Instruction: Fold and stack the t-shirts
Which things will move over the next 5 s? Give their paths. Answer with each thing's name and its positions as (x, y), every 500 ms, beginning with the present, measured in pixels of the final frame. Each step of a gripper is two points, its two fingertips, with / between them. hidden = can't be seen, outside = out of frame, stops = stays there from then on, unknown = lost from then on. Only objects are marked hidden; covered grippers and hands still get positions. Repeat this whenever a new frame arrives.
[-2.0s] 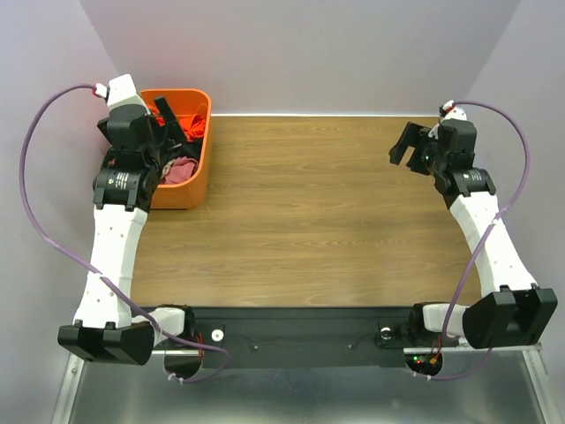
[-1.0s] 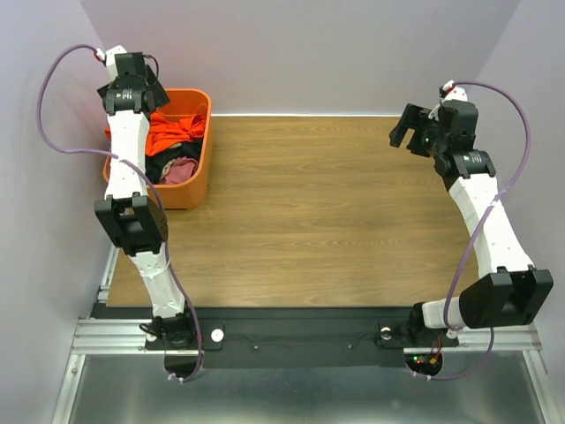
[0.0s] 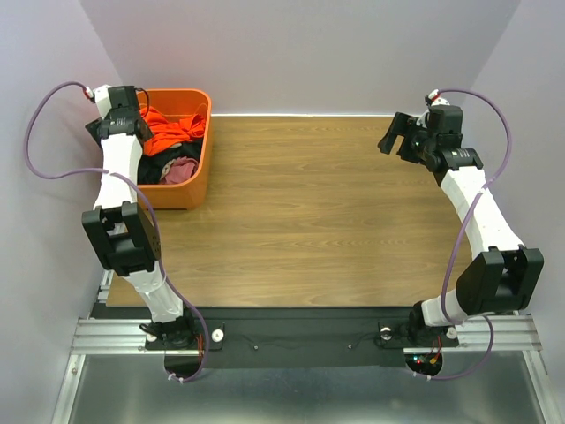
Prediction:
orange t-shirt: (162, 132) (164, 131) (162, 126) (170, 113) (277, 114) (339, 201) (346, 215) stops
robot's left gripper: (110, 152)/(136, 139) (130, 143)/(130, 143) (133, 107)/(133, 107) (174, 51)/(174, 51) outside (286, 99)/(309, 97) (259, 187)/(286, 186) (284, 225)/(302, 229) (293, 241)/(310, 246) (293, 249)/(309, 254) (302, 251)/(302, 251)
robot's right gripper: (380, 143)/(407, 151) (379, 143)/(406, 151) (379, 143)/(406, 150) (379, 133)/(406, 141) (379, 131)/(406, 140) (388, 143)/(416, 152) (343, 190)/(369, 191) (337, 199)/(363, 201) (337, 199)/(363, 201) (340, 201)/(366, 205) (341, 202)/(367, 206)

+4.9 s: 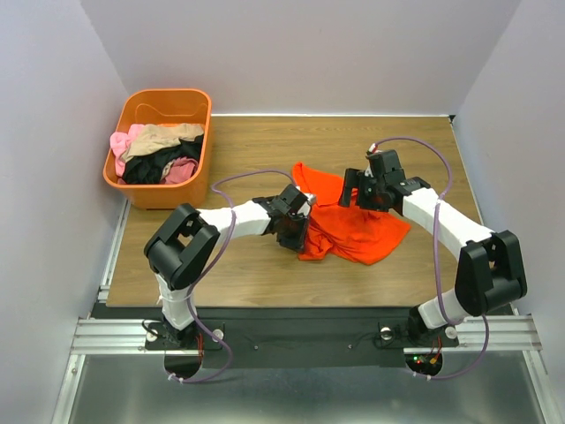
orange t-shirt: (346, 215) (345, 215) (343, 216) (341, 216) (339, 216) (336, 214) (323, 208) (313, 159) (324, 146) (318, 194) (318, 196)
robot's left gripper: (300, 251)/(304, 252) (289, 234)/(289, 234) (281, 229)/(281, 229) (272, 226)/(272, 226) (270, 227)/(270, 227) (270, 227)/(270, 227) (265, 225)/(265, 225) (196, 125)/(196, 125) (199, 127)/(199, 127) (234, 167)/(234, 167) (237, 169)/(237, 169)
robot's right gripper: (341, 202)/(367, 206) (333, 194)/(358, 194) (314, 202)/(334, 199) (318, 202)/(331, 200) (315, 194)/(329, 192) (314, 197)/(323, 196) (322, 195)/(322, 195) (428, 94)/(428, 94) (481, 62)/(481, 62) (414, 134)/(442, 144) (346, 215)/(367, 217)

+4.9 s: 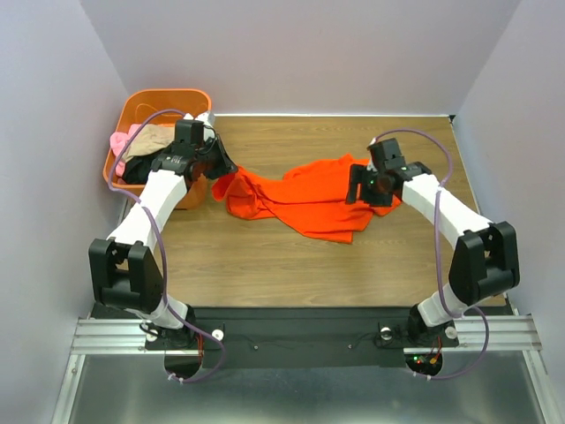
orange t-shirt: (318, 196) (318, 196) (318, 196) (316, 191) (314, 175) (329, 135) (345, 145) (333, 190) (324, 129) (353, 125) (362, 180)
robot's left gripper: (237, 169)/(237, 169) (237, 170)/(237, 170) (237, 173)/(237, 173) (236, 173)/(236, 173) (228, 132)/(228, 132) (223, 85)/(223, 85) (212, 66)/(212, 66) (260, 84)/(260, 84) (266, 73)/(266, 73) (246, 60)/(246, 60) (259, 64)/(259, 64)
robot's right gripper: (350, 201)/(373, 203) (346, 239)/(365, 240) (340, 243)/(356, 243) (346, 238)/(346, 238) (379, 135)/(379, 135) (434, 82)/(434, 82) (533, 54)/(533, 54) (443, 90)/(443, 90) (438, 72)/(438, 72) (501, 64)/(501, 64) (534, 69)/(534, 69)

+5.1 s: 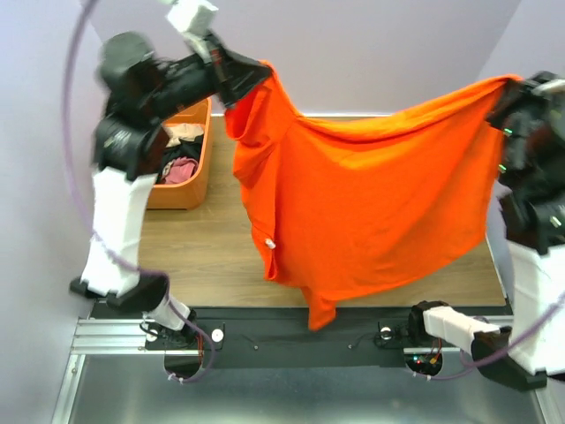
orange t-shirt: (362, 193) (339, 219) (331, 228) (331, 228) (331, 227) (327, 208) (325, 194) (325, 192) (325, 192) (325, 187) (322, 176)
robot's left gripper: (275, 67)/(275, 67) (284, 132)/(307, 136) (270, 133)/(298, 137) (271, 182)/(296, 181) (274, 185)/(298, 183) (279, 154)/(301, 152) (281, 136)/(302, 135) (271, 135)/(295, 134) (265, 186)/(289, 185) (268, 169)/(291, 168) (266, 156)/(288, 155)
robot's right gripper: (510, 76)/(510, 76) (416, 148)/(439, 154) (396, 154)/(421, 160) (375, 180)/(396, 185) (371, 191)/(392, 196) (370, 176)/(390, 183) (369, 159)/(388, 167) (371, 167)/(391, 175) (372, 186)/(392, 192) (371, 182)/(391, 189) (368, 172)/(388, 179)

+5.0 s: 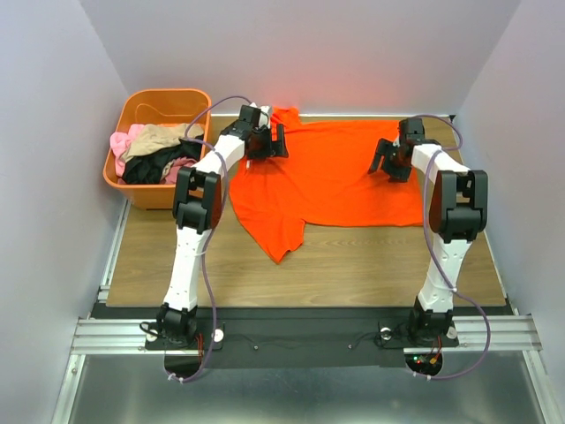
robot's left gripper: (266, 156)/(288, 155) (256, 164)/(284, 161) (242, 228)/(269, 224) (250, 248)/(276, 248) (256, 253)/(280, 256) (265, 254)/(280, 256) (275, 254)/(275, 254) (261, 253)/(261, 253) (253, 254)/(253, 254) stops
robot's right gripper: (368, 172)/(388, 179) (382, 171)/(405, 179) (404, 201)/(425, 215) (403, 202)/(422, 217) (404, 199)/(423, 214) (404, 198)/(423, 214) (403, 207)/(423, 222) (412, 209)/(431, 225) (417, 218)/(430, 229) (419, 228)/(429, 236) (424, 226)/(428, 230)

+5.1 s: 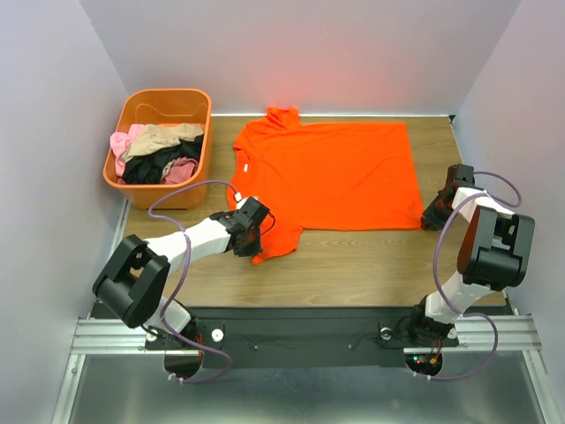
orange t-shirt: (321, 178) (322, 179) (323, 183) (325, 177) (328, 169) (328, 165) (328, 164) (328, 163) (328, 161) stops
robot's left gripper: (254, 254)/(254, 254) (256, 255)/(256, 255) (262, 255)/(262, 255) (263, 220)/(263, 220) (267, 183)/(267, 183) (268, 159)/(268, 159) (266, 157)/(266, 157) (271, 152)/(271, 152) (271, 141)/(271, 141) (266, 136)/(266, 136) (254, 136)/(272, 133)
robot's right gripper: (425, 226)/(427, 227) (427, 225)/(427, 225) (429, 228)/(429, 228) (429, 212)/(429, 212) (425, 185)/(425, 185) (421, 173)/(421, 173) (418, 173)/(418, 173) (417, 176)/(417, 176) (419, 171)/(419, 171) (421, 162)/(421, 162) (413, 157)/(424, 166)

